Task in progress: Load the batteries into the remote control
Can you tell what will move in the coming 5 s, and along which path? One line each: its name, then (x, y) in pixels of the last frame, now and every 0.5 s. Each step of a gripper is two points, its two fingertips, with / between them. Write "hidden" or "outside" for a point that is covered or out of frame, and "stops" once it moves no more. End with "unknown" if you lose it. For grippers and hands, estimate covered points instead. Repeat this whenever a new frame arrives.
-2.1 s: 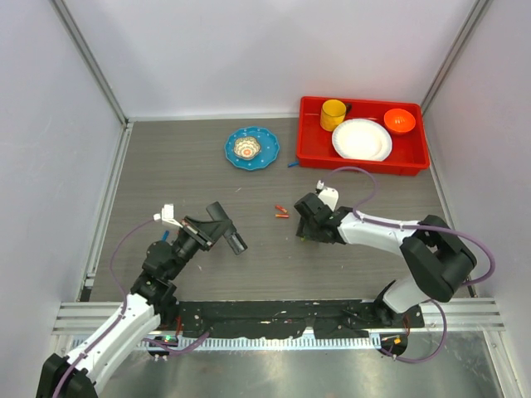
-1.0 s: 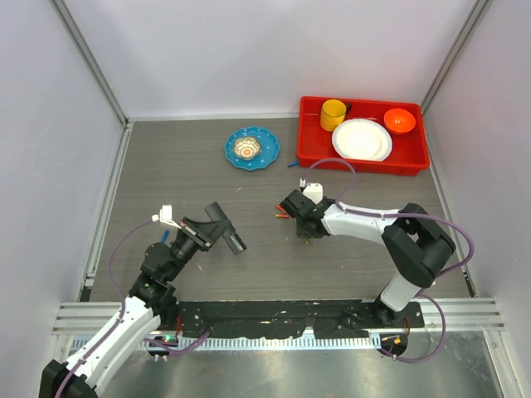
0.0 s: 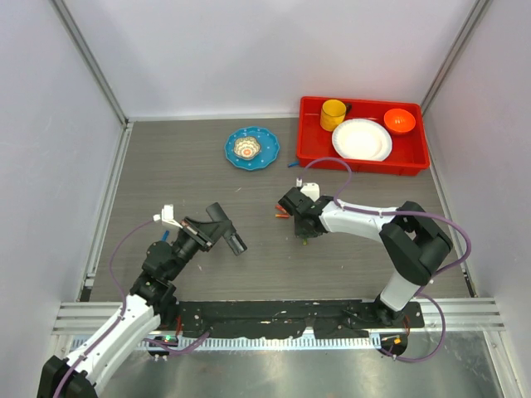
black remote control: (227, 229) (230, 230) (246, 213) (252, 208) stops
robot's left gripper: (228, 221)/(229, 221) (232, 225)/(232, 224) (249, 205)/(249, 205) (256, 199)/(256, 198) stops
robot's right gripper: (304, 234)/(307, 234) (302, 220)/(306, 220) (291, 206)/(294, 205) (267, 214)/(271, 213) (257, 211)/(260, 210) (258, 211)/(261, 209) (256, 212)/(260, 211) (255, 216)/(259, 215) (254, 218)/(257, 216) stops

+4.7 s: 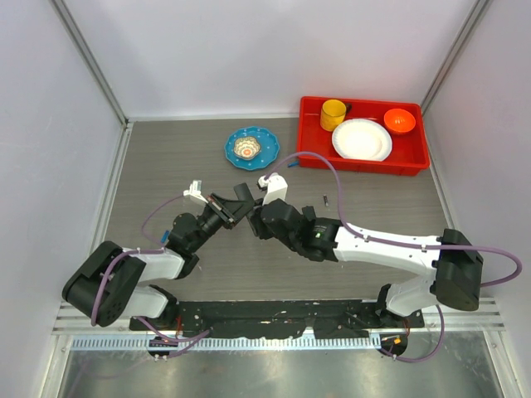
robot's right gripper: (252, 220)/(256, 219) (252, 219)/(256, 218) (250, 220)/(257, 218) (248, 221)/(258, 217) (247, 218)/(258, 214) (248, 217)/(261, 213) (264, 193)/(281, 192) (263, 205)/(279, 212) (255, 208)/(268, 215) (253, 207)/(265, 216) (252, 206)/(263, 215)

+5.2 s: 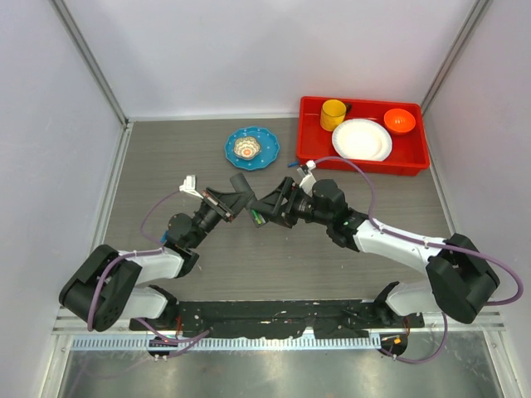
robot's right gripper: (252, 206)/(263, 215) (252, 207)/(262, 216) (253, 207)/(262, 216) (253, 208)/(261, 216) (251, 210)/(259, 218) (252, 211)/(259, 219) (251, 211)/(259, 219) (249, 214)/(262, 220) (260, 216)/(269, 216) stops

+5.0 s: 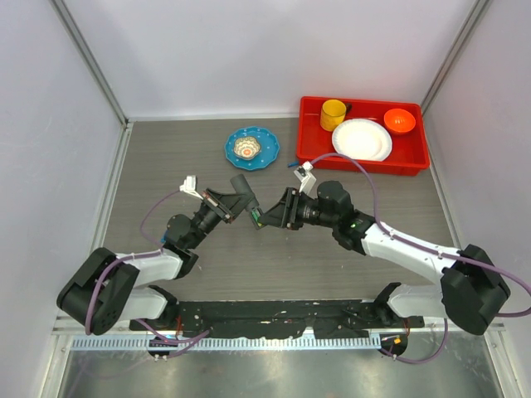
black remote control: (248, 201) (247, 201) (248, 201) (248, 199) (248, 198) (248, 198) (238, 200) (226, 201) (231, 218) (226, 223) (227, 225)
green battery: (256, 219) (255, 219) (256, 218) (256, 216) (256, 216) (256, 216) (247, 217) (235, 220) (237, 237) (232, 243) (233, 245)
robot's left gripper: (253, 194)/(253, 194) (252, 194)/(252, 193) (252, 193)/(252, 192) (252, 192)/(252, 191) (253, 191)/(253, 190) (253, 191)/(253, 190) (252, 194)/(252, 193) (230, 193)/(230, 192) (237, 216)/(237, 215) (230, 215)/(230, 214) (231, 217)/(230, 217)
robot's right gripper: (259, 219)/(265, 220) (258, 219)/(264, 220) (262, 215)/(270, 216) (261, 216)/(269, 218) (260, 216)/(268, 218) (260, 216)/(268, 218) (275, 187)/(288, 189) (307, 208)/(325, 210) (285, 203)/(301, 201) (265, 200)/(280, 195) (277, 202)/(290, 197)

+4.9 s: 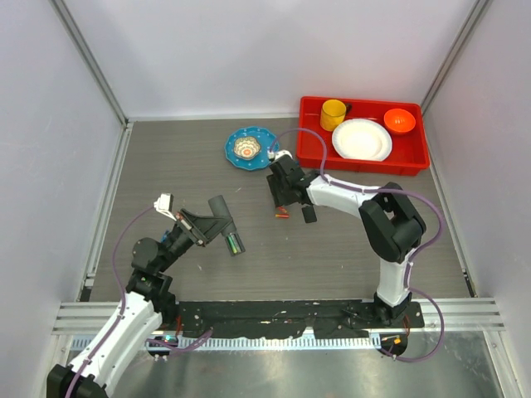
orange battery: (281, 208) hidden hidden hidden hidden hidden hidden (278, 223) hidden hidden hidden
robot's right gripper: (278, 201)/(291, 197) (279, 209)/(290, 205) (283, 207)/(287, 206) (286, 201)/(289, 200) (280, 228)/(283, 226) (281, 231)/(283, 228) (275, 226)/(279, 220) (275, 227)/(286, 216) (277, 218)/(296, 220) (267, 213)/(285, 222) (271, 220)/(288, 228)

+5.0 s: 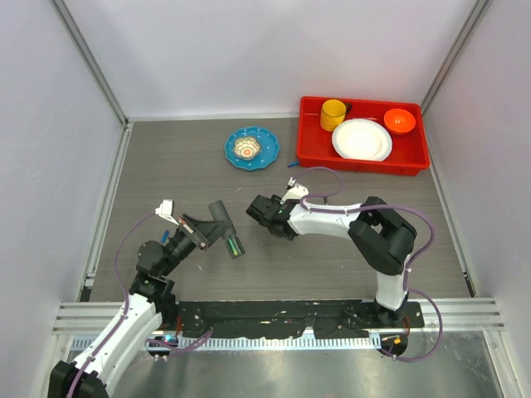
black remote control: (227, 229) (227, 229) (227, 229) (227, 229) (227, 229) (227, 229) (227, 230) (228, 230) (229, 230) (232, 228) (237, 219)
green battery: (233, 248) (233, 248) (233, 248) (233, 248) (233, 248) (233, 248) (233, 248) (234, 249) (235, 248) (238, 244) (243, 234)
orange battery: hidden hidden hidden hidden (290, 269) (290, 271) (292, 270) (292, 270) hidden hidden (271, 224)
robot's left gripper: (230, 221)/(230, 221) (230, 221)/(230, 221) (230, 221)/(230, 221) (230, 221)/(230, 221) (230, 221)/(230, 221) (231, 222)/(231, 221) (230, 222)/(230, 221) (231, 223)/(231, 222) (232, 222)/(232, 222) (234, 222)/(234, 221) (237, 212)/(237, 212)
robot's right gripper: (271, 220)/(288, 228) (269, 217)/(286, 226) (272, 219)/(286, 225) (274, 220)/(284, 224) (281, 221)/(291, 223) (284, 244)/(297, 240) (282, 262)/(293, 256) (289, 268)/(300, 262) (295, 270)/(298, 269) (295, 253)/(298, 252) (283, 240)/(285, 238)

